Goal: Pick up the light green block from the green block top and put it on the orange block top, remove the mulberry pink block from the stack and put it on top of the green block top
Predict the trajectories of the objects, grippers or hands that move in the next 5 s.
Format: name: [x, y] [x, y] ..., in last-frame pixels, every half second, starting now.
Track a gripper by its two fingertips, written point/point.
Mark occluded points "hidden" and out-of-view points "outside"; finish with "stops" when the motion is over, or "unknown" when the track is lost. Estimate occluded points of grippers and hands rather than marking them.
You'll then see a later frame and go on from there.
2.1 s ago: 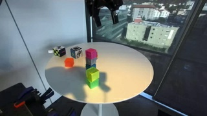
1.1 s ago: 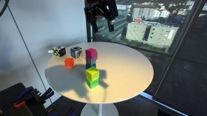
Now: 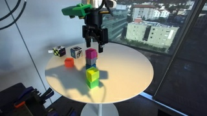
light green block: [93, 74] [93, 74] [93, 74] [93, 74] [93, 74] [91, 73] [85, 69] [82, 64] [78, 59] [77, 57] [77, 56]
gripper: [100, 52]/[89, 48] [99, 62]/[89, 56] [99, 69]/[89, 63] [99, 73]/[89, 68] [99, 75]/[89, 70] [95, 75]/[89, 72] [89, 70]/[83, 68] [86, 63]/[80, 62] [82, 60]/[76, 59] [81, 56]/[74, 56] [81, 56]/[74, 56]

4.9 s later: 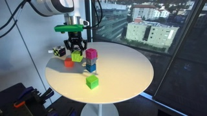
light green block: [77, 56] [76, 57] [72, 58] [69, 59] [68, 58] [67, 58] [67, 57] [68, 59] [67, 66] [66, 67] [66, 67]
gripper: [81, 56]/[74, 56] [81, 57]/[74, 57] [76, 59]/[69, 59] [73, 58]/[66, 59] [72, 57]/[66, 58] [72, 56]/[66, 57] [71, 57]/[65, 58] [72, 57]/[66, 58] [74, 56]/[63, 58] stops

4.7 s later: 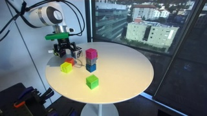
light green block: [66, 67] [66, 67] [66, 67] [66, 67] [66, 67] [66, 67] [67, 68] [67, 65] [67, 61] [68, 57] [69, 57]
gripper: [74, 56]/[62, 58] [73, 57]/[62, 58] [73, 59]/[61, 60] [70, 63]/[59, 62] [71, 65]/[60, 65] [72, 66]/[62, 66] [71, 67]/[65, 67] [70, 66]/[64, 66] [71, 61]/[64, 60] [72, 56]/[66, 56] [72, 56]/[66, 56]

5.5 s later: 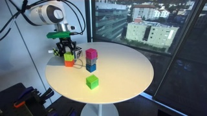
gripper: [73, 55]/[66, 55] [74, 55]/[64, 55] [75, 54]/[64, 54] [75, 50]/[65, 51] [77, 46]/[66, 47] [80, 44]/[69, 43] [84, 43]/[73, 41] [88, 43]/[78, 41] [93, 46]/[84, 43] [95, 48]/[85, 45] [95, 50]/[86, 47]

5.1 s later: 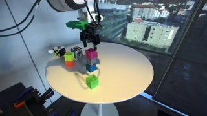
mulberry pink block: [91, 53] [91, 53] [91, 53] [91, 53] [91, 54] [91, 54] [90, 53] [87, 54] [85, 57] [88, 61] [92, 65]
gripper: [95, 50]/[86, 47] [95, 51]/[86, 49] [95, 51]/[86, 49] [95, 52]/[86, 49] [95, 53]/[86, 51] [93, 55]/[88, 53] [92, 54]/[87, 52] [88, 55]/[83, 53] [86, 57]/[81, 55] [89, 63]/[84, 60] [93, 67]/[88, 64]

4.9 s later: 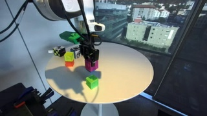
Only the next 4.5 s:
mulberry pink block: [92, 65] [93, 69] [93, 71] [93, 72] [92, 74] stops
gripper: [93, 66]/[88, 63] [94, 71]/[89, 67] [94, 74]/[89, 70] [94, 76]/[89, 72] [94, 76]/[89, 72] [93, 76]/[88, 72] [93, 76]/[88, 73] [95, 76]/[87, 71] [94, 73]/[85, 68] [90, 65]/[81, 61]

